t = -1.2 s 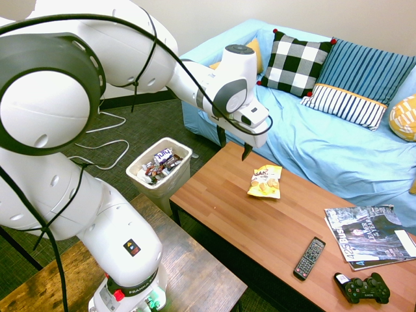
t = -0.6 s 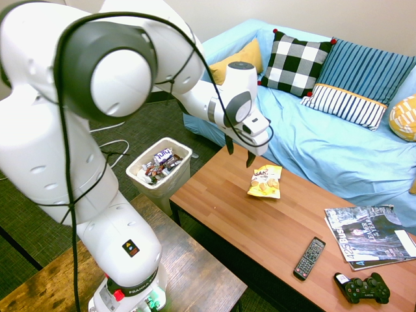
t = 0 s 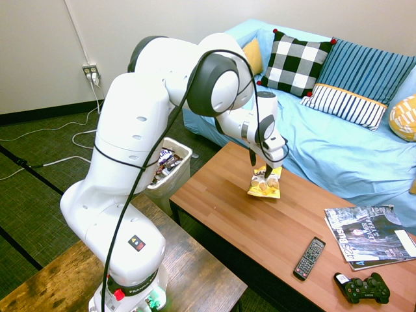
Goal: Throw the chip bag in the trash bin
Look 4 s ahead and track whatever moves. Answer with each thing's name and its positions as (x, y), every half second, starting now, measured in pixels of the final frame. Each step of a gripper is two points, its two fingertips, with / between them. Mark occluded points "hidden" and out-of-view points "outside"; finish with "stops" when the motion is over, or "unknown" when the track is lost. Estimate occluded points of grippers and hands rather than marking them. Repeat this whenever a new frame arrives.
yellow chip bag: (265, 181) (265, 182) (265, 183) (265, 185) (266, 184) (265, 175) (237, 144) (189, 123) (170, 141)
gripper: (268, 178)/(257, 166) (268, 189)/(258, 177) (267, 191)/(258, 179) (265, 189)/(258, 180) (262, 186)/(259, 182) (263, 181)/(263, 181) (230, 136)/(230, 136) (179, 122)/(179, 122) (160, 151)/(160, 151)

